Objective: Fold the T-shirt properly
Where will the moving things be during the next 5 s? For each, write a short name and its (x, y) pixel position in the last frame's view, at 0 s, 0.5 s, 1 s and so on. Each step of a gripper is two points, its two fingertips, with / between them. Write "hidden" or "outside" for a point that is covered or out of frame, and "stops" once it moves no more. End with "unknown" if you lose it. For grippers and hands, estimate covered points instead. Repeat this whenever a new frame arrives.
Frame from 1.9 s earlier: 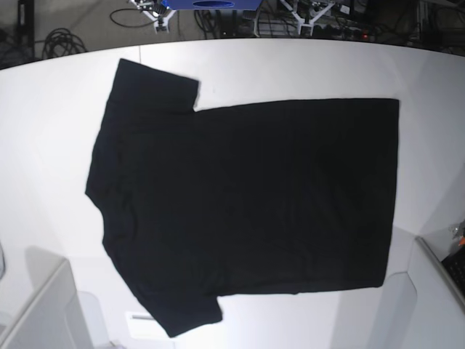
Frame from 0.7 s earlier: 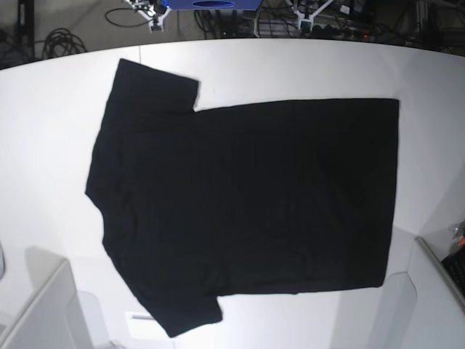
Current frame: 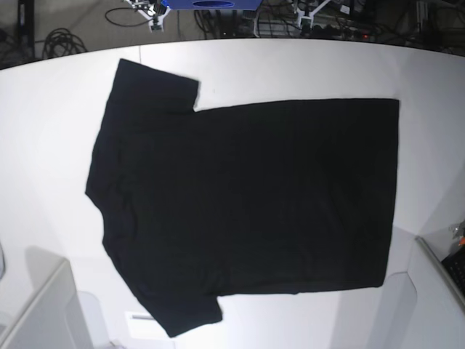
robot's left gripper: (299, 3)/(299, 3) (299, 1)/(299, 1) outside outside outside (358, 22)/(358, 22) (432, 59)/(411, 62) (432, 77)/(409, 83) (443, 82)/(421, 88) (413, 85)/(395, 93) (404, 104)/(385, 114)
robot's right gripper: (161, 4)/(161, 4) (161, 4)/(161, 4) (161, 1)/(161, 1) outside outside (98, 45)/(97, 45) (104, 109)/(86, 98) (99, 115)/(87, 100) (124, 115)/(112, 102) (119, 103)/(119, 103) (120, 103)/(119, 102)

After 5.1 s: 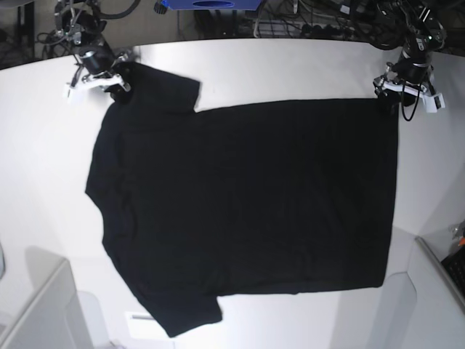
black T-shirt: (238, 197) (242, 188) (247, 179) (250, 171) (252, 167) (254, 173) (256, 186) (257, 196) (257, 201) stops
robot's left gripper: (401, 106)/(382, 115) (383, 112)/(377, 114) (390, 94)/(389, 94) (394, 75)/(393, 75) (394, 71)/(393, 71) (396, 92)/(395, 92) (402, 117)/(401, 117) (410, 139)/(409, 139) (406, 147)/(405, 147) (409, 163)/(408, 163) (408, 167)/(408, 167)
robot's right gripper: (120, 103)/(119, 102) (120, 102)/(119, 102) (120, 90)/(119, 90) (123, 73)/(122, 72) (122, 95)/(122, 95) (126, 134)/(125, 134) (124, 159)/(123, 159) (123, 174)/(122, 174) (123, 194)/(123, 194) (138, 210)/(138, 210) (136, 210)/(136, 209)

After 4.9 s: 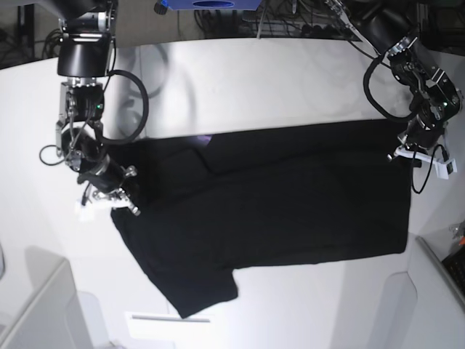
black T-shirt: (257, 204) (257, 204) (257, 204) (257, 204) (256, 204) (256, 204) (256, 204) (256, 203) (258, 195) (255, 175) (252, 158)
robot's left gripper: (406, 166)/(406, 167) (408, 171)/(407, 171) (408, 169)/(408, 169) (423, 170)/(398, 186) (450, 109)/(425, 123) (425, 102)/(402, 117) (414, 121)/(404, 130) (403, 132)/(398, 137) (408, 124)/(407, 125) (407, 107)/(406, 108) (407, 89)/(406, 89)
robot's right gripper: (136, 213)/(135, 213) (137, 216)/(137, 215) (138, 216)/(138, 215) (138, 222)/(128, 207) (111, 162)/(104, 144) (106, 149)/(101, 131) (106, 154)/(101, 136) (108, 167)/(103, 151) (102, 153)/(101, 151) (99, 128)/(98, 127) (88, 113)/(88, 112)

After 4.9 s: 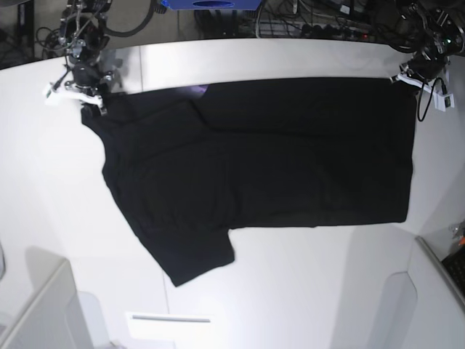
black T-shirt: (252, 161) (250, 145) (250, 134) (251, 130) (260, 125) (269, 121) stops
robot's left gripper: (407, 92)/(406, 93) (407, 79)/(406, 80) (408, 70)/(407, 70) (409, 67)/(407, 67) (414, 63)/(413, 63) (439, 62)/(414, 71) outside/(464, 95) outside (457, 129)/(457, 130) (460, 120)/(460, 120) (461, 121)/(461, 121)
robot's right gripper: (89, 116)/(89, 115) (88, 96)/(87, 95) (88, 80)/(87, 79) (90, 75)/(90, 74) (92, 77)/(87, 66) (72, 84)/(67, 72) (92, 162)/(86, 152) (107, 204)/(101, 193) (131, 233)/(120, 225) (152, 234)/(136, 225) (172, 221)/(157, 216)

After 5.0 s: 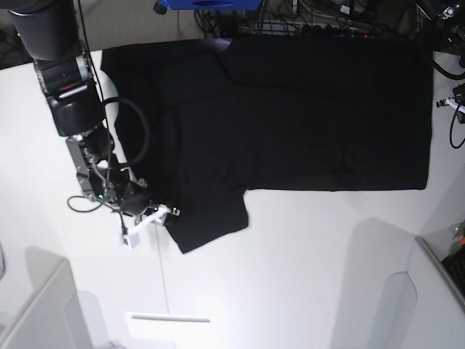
black T-shirt: (269, 121) (269, 121) (269, 121) (269, 121) (269, 121) (269, 121) (268, 121) (267, 123) (266, 125) (264, 117) (265, 109)
robot's left gripper: (461, 121)/(461, 121) outside/(452, 147) (445, 171)/(419, 178) (437, 178)/(412, 187) (432, 184)/(413, 191) (417, 191)/(417, 191) (423, 189)/(423, 189) (429, 192)/(428, 192) (433, 188)/(432, 188) (436, 172)/(435, 172) (437, 154)/(436, 154)
robot's right gripper: (172, 221)/(157, 216) (164, 214)/(164, 214) (165, 215)/(165, 215) (166, 215)/(165, 215) (166, 215)/(166, 215) (164, 218)/(164, 217) (160, 223)/(160, 223) (154, 231)/(154, 231) (147, 230)/(147, 230) (137, 214)/(137, 214) (133, 196)/(133, 196)

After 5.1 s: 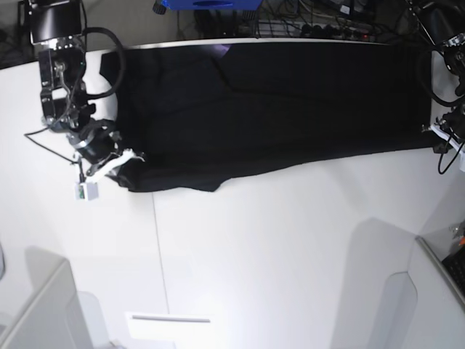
black T-shirt: (265, 107) (267, 100) (268, 94) (269, 91) (269, 90) (270, 88) (270, 87) (270, 87) (270, 87) (270, 89) (259, 118)
robot's left gripper: (437, 151)/(436, 151) (436, 131)/(435, 131) (435, 123)/(434, 123) (434, 114)/(433, 114) (432, 100)/(431, 100) (428, 96)/(427, 96) (428, 85)/(425, 84) (460, 94)/(443, 93) (435, 96)/(435, 96) (416, 85)/(416, 85) (407, 129)/(407, 129)
robot's right gripper: (130, 191)/(130, 191) (124, 168)/(124, 168) (124, 136)/(124, 136) (127, 113)/(126, 113) (127, 100)/(127, 100) (127, 94)/(127, 94) (129, 93)/(124, 92) (114, 93)/(104, 88) (130, 116)/(127, 115) (144, 105)/(144, 105) (125, 139)/(125, 139)

